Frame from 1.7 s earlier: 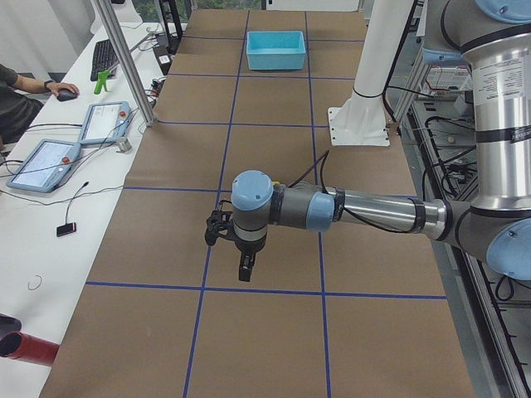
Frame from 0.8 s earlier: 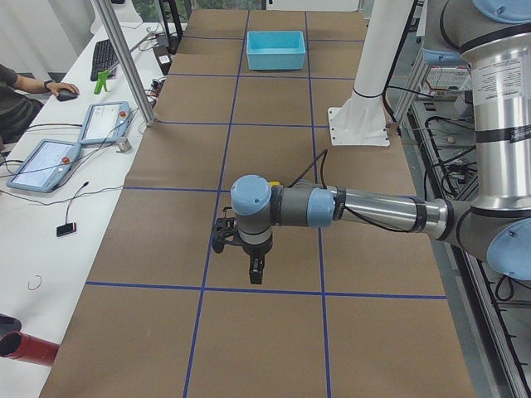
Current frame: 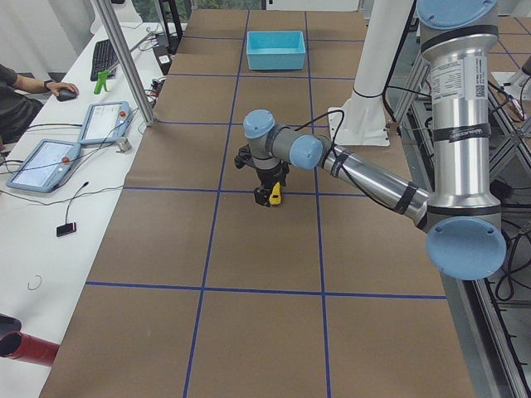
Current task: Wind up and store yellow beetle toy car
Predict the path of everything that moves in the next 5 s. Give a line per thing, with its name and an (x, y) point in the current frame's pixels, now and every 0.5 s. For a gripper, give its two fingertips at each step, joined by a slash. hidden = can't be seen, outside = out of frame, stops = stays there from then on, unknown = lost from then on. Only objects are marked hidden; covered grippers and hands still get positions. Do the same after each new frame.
robot's left gripper: (268, 207)/(282, 188) (271, 185)/(289, 172) (271, 181)/(292, 176) (268, 182)/(290, 182) (265, 184)/(286, 186) (264, 188)/(285, 189) (266, 190)/(287, 190) (265, 190)/(287, 190) (266, 192)/(286, 191) (270, 192)/(282, 192) (270, 185)/(280, 185)

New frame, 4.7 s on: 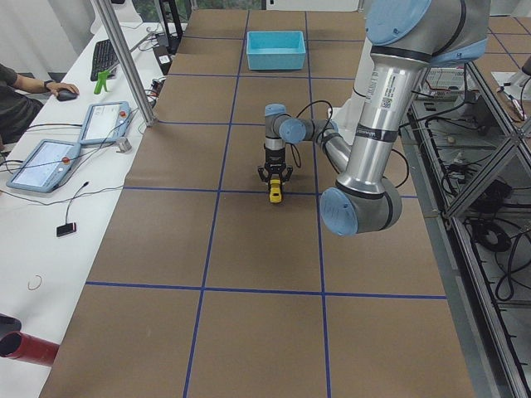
yellow beetle toy car: (275, 191) (276, 183) (277, 175) (278, 168) (279, 170) (280, 173) (281, 177) (283, 181) (284, 185) (286, 189) (288, 192)
robot's left gripper: (271, 190)/(281, 190) (270, 180)/(280, 180) (273, 170)/(282, 171) (274, 167)/(284, 168) (275, 166)/(285, 168) (276, 169)/(285, 171) (277, 176)/(287, 177) (280, 181)/(290, 183) (281, 184)/(291, 186) (282, 188)/(292, 189) (284, 191)/(294, 192)

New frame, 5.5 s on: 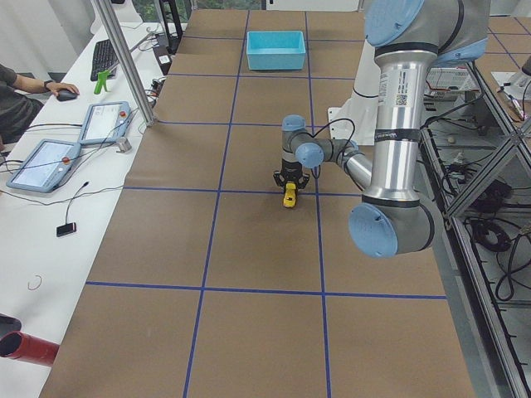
yellow beetle toy car: (290, 195) (291, 197) (293, 199) (294, 201) (295, 202) (296, 203) (297, 205) (298, 198) (301, 184) (305, 152) (309, 119)
robot's left gripper: (286, 194)/(296, 195) (288, 196)/(298, 197) (290, 198)/(300, 199) (291, 200)/(301, 201) (292, 201)/(302, 202) (292, 202)/(303, 203) (293, 203)/(303, 204) (294, 204)/(305, 205) (289, 202)/(311, 203) stops

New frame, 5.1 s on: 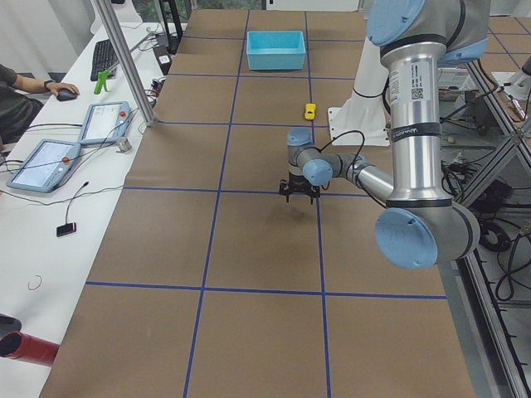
robot's left gripper: (289, 202)/(311, 203) (286, 201)/(308, 203) (273, 206)/(296, 202) (257, 239)/(280, 226) (259, 286)/(272, 260) (260, 306)/(270, 277) (250, 301)/(261, 272) (240, 292)/(253, 264) (240, 287)/(250, 258) (242, 287)/(253, 259) (250, 285)/(260, 256)
robot's right gripper: (273, 5)/outside (270, 4)/outside (265, 1)/outside (264, 6)/(258, 3) (267, 13)/(256, 12) (280, 36)/(266, 36) (301, 67)/(285, 66) (319, 89)/(302, 86) (315, 96)/(299, 93) (317, 104)/(300, 101) (321, 107)/(305, 105)

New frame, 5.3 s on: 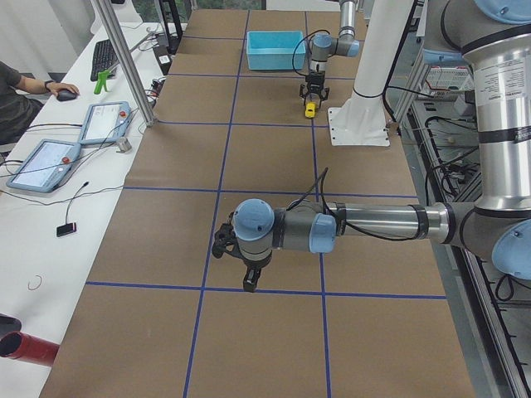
yellow beetle toy car: (310, 109) (295, 89) (279, 68) (272, 51) (273, 40) (273, 44) (273, 49) stops
robot's right gripper: (317, 108)/(305, 106) (305, 99)/(295, 98) (285, 75)/(276, 74) (275, 47)/(266, 46) (278, 39)/(270, 39) (277, 43)/(267, 42) (275, 38)/(260, 38) (268, 23)/(256, 21) (269, 14)/(259, 11) (264, 5)/outside (261, 3)/outside

